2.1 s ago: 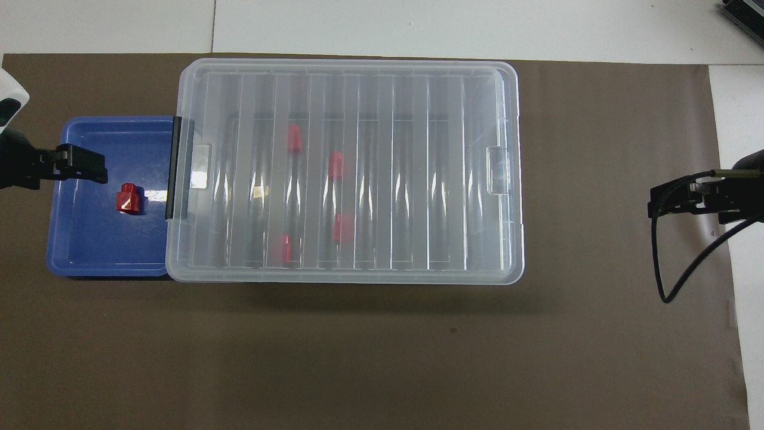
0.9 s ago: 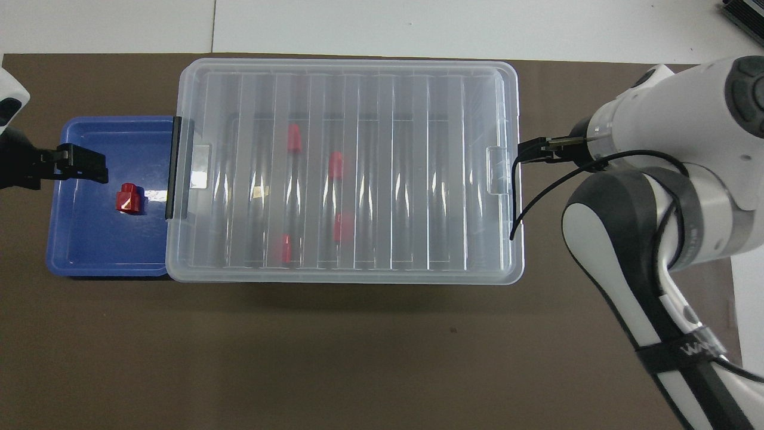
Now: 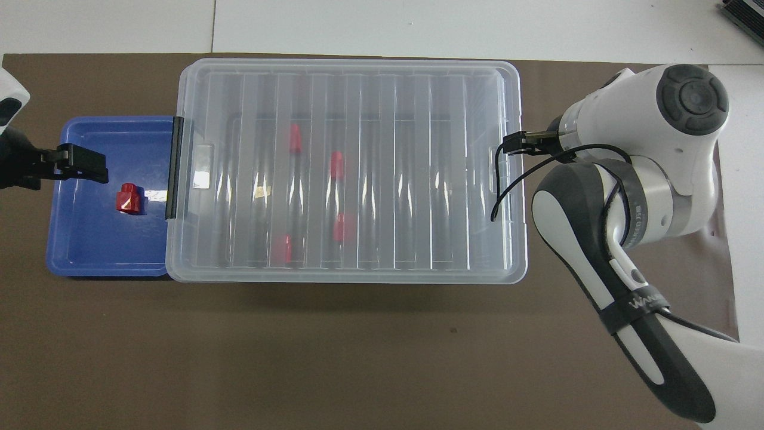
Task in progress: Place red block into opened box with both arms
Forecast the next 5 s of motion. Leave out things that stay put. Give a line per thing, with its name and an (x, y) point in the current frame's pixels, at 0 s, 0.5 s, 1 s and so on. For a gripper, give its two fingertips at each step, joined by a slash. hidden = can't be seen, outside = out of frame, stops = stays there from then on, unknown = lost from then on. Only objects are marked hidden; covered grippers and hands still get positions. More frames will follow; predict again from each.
clear ribbed plastic lid: (351, 170) (379, 170) (418, 170) (465, 171) (487, 172) stops
red block: (129, 198) (129, 198) (129, 198) (129, 198) (129, 198) (129, 198) (129, 198) (129, 198) (129, 198) (127, 198) (114, 192)
robot's left gripper: (100, 174)/(36, 181) (100, 174)/(36, 181) (101, 174)/(36, 181) (101, 174)/(36, 181) (101, 173)/(36, 180) (110, 186)/(57, 195) (126, 191)/(79, 199) (134, 202)/(91, 207) (140, 202)/(100, 206) (133, 202)/(118, 204) (124, 195)/(108, 197)
robot's right gripper: (560, 150)/(512, 149) (589, 148)/(540, 147) (624, 152)/(575, 149) (673, 156)/(622, 154) (700, 160)/(646, 158) (701, 155)/(645, 154) (744, 176)/(678, 170) (732, 205)/(667, 192) (727, 206)/(663, 193) (722, 206)/(658, 195) (724, 209)/(660, 199)

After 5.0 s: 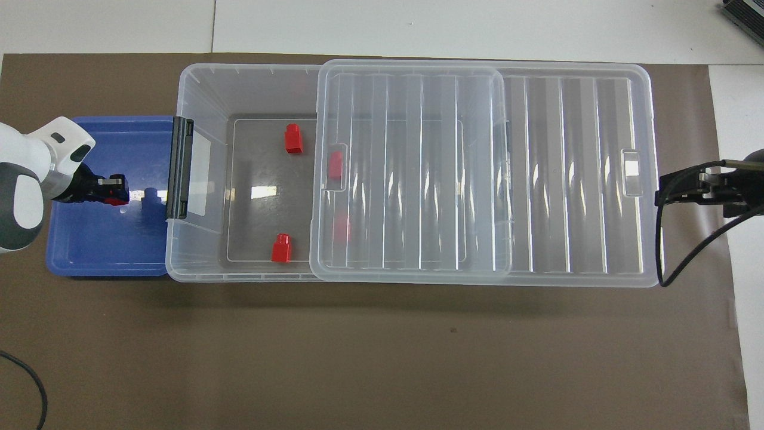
red block: (115, 192) (115, 179) (141, 164) (201, 159) (255, 186) (266, 191) (267, 192) (265, 191) stops
robot's left gripper: (124, 195)/(108, 197) (90, 182)/(70, 187) (150, 160)/(133, 170) (209, 151)/(193, 162) (260, 182)/(244, 189) (271, 189)/(257, 195) (275, 189)/(249, 199) (270, 182)/(229, 199) (238, 165)/(191, 187) (205, 148)/(153, 174) (121, 165)/(55, 181)
robot's right gripper: (724, 209)/(660, 199) (724, 212)/(659, 203) (727, 211)/(662, 204) (728, 211)/(663, 204) (728, 211)/(663, 204) (728, 211)/(663, 204) (728, 211)/(664, 206) (711, 199)/(694, 198) (718, 169)/(717, 169) (687, 139)/(686, 140) (658, 131)/(658, 131)

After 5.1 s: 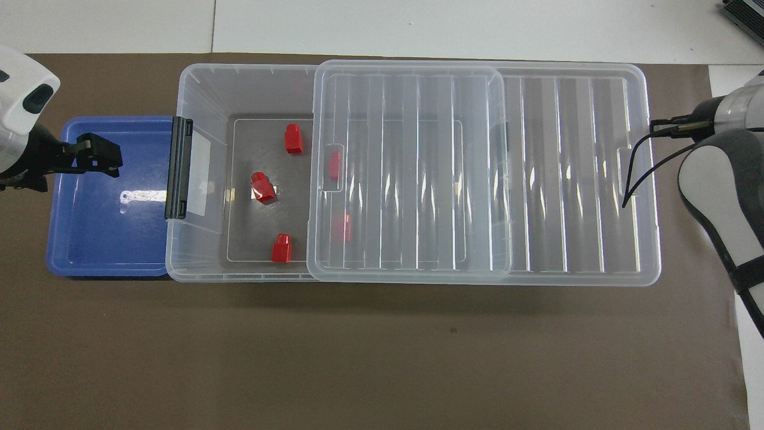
clear ribbed plastic lid: (483, 172) (457, 171) (409, 171) (374, 171) (360, 171) (354, 171) stops
robot's left gripper: (112, 169)/(45, 183) (81, 184)/(11, 192) (68, 188)/outside (69, 188)/outside (69, 188)/outside (70, 188)/outside (70, 188)/outside (70, 188)/outside (75, 188)/(5, 195) (84, 186)/(17, 196) (85, 185)/(19, 196)
robot's right gripper: (655, 129)/(654, 129) (623, 127)/(622, 127) (575, 128)/(575, 128) (540, 134)/(540, 134) (528, 138)/(528, 138) (523, 140)/(523, 140) (523, 142)/(522, 142) (554, 142)/(535, 145) (638, 158)/(582, 159) (723, 218)/(660, 211) (733, 225)/(668, 217)

